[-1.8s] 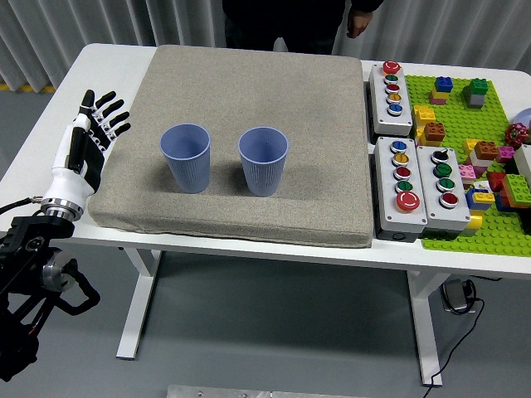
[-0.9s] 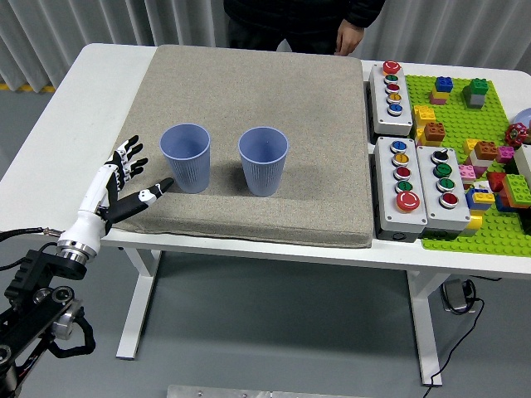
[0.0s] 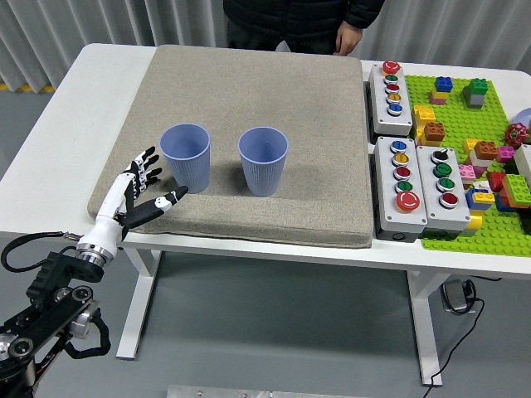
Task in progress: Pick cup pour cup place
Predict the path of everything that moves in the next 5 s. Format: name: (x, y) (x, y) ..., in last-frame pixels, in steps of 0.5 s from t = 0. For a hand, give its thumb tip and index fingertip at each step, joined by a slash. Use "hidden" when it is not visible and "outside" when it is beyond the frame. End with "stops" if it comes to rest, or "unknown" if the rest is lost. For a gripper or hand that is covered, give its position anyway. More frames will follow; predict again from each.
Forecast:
blue plastic cup: (187, 157) (187, 157) (187, 157) (187, 157) (187, 157) (187, 157) (188, 156) (189, 156) (189, 158) (184, 151) (188, 138)
left robot hand: (187, 188)/(154, 148) (192, 182)/(160, 145) (197, 179)/(164, 143) (202, 176)/(167, 141) (208, 176)/(173, 144) (212, 171)/(177, 144) (214, 168)/(179, 144) (216, 167)/(181, 144) (216, 166)/(181, 144) (210, 160)/(175, 133) (214, 151)/(178, 115)

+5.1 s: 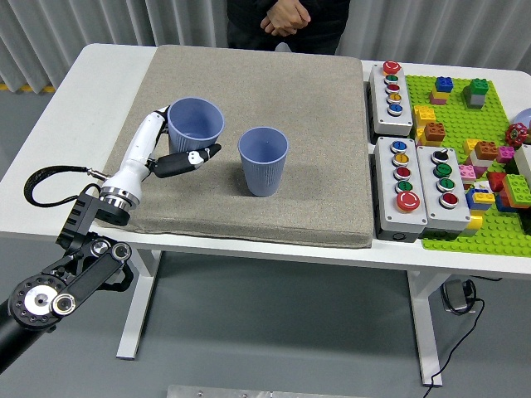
blue plastic cup: (193, 133) (212, 125) (216, 114) (223, 110) (231, 110) (234, 113) (234, 115) (232, 110) stops
left robot hand: (220, 147)/(184, 108) (236, 146)/(203, 99) (241, 138)/(212, 85) (246, 136)/(225, 82) (251, 139)/(237, 84) (252, 143)/(246, 86) (252, 145)/(246, 89) (251, 139)/(246, 84) stops

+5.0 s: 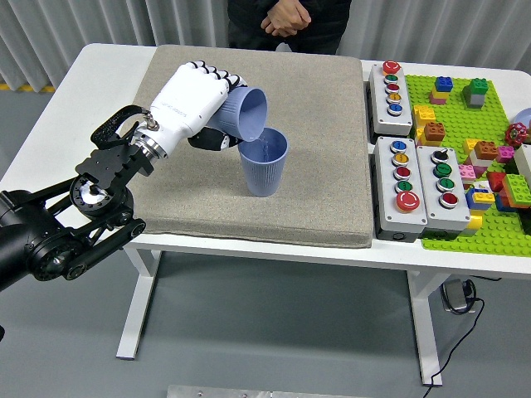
blue plastic cup: (230, 110) (234, 107) (235, 105) (234, 106) (232, 109) (234, 109) (234, 105) (234, 105) (223, 91) (203, 88) (199, 112)
left robot hand: (246, 138)/(246, 85) (249, 136)/(251, 81) (248, 134)/(251, 80) (247, 135)/(251, 81) (245, 138)/(250, 84) (245, 138)/(251, 85) (243, 134)/(251, 81) (244, 134)/(252, 81) (240, 120)/(235, 63) (228, 109)/(198, 60) (224, 124)/(188, 87)

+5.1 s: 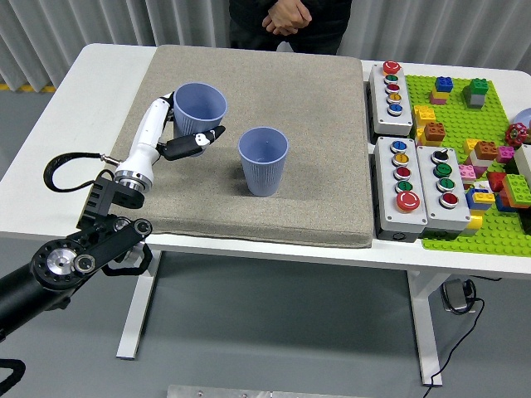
blue plastic cup: (198, 118) (189, 129) (187, 145) (184, 153) stops
left robot hand: (224, 128)/(187, 94) (217, 135)/(179, 109) (215, 149)/(177, 126) (211, 155)/(173, 135) (209, 154)/(171, 135) (211, 154)/(173, 134) (213, 155)/(175, 134) (212, 158)/(172, 136) (209, 166)/(167, 137) (196, 175)/(161, 134) (184, 156)/(147, 118)

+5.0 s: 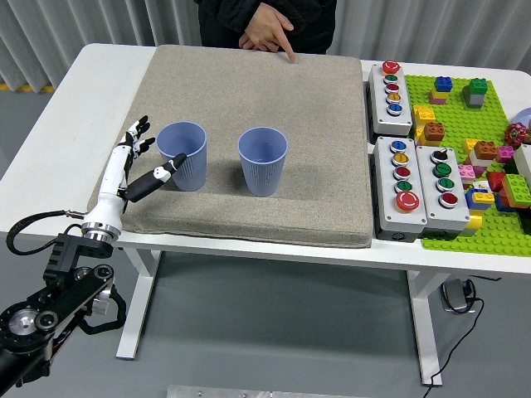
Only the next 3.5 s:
left robot hand: (184, 156)/(147, 118) (144, 126)/(137, 118) (144, 125)/(137, 118) (144, 127)/(138, 120) (140, 124)/(135, 117) (136, 116)/(131, 110) (130, 112)/(126, 106) (120, 102)/(120, 105)

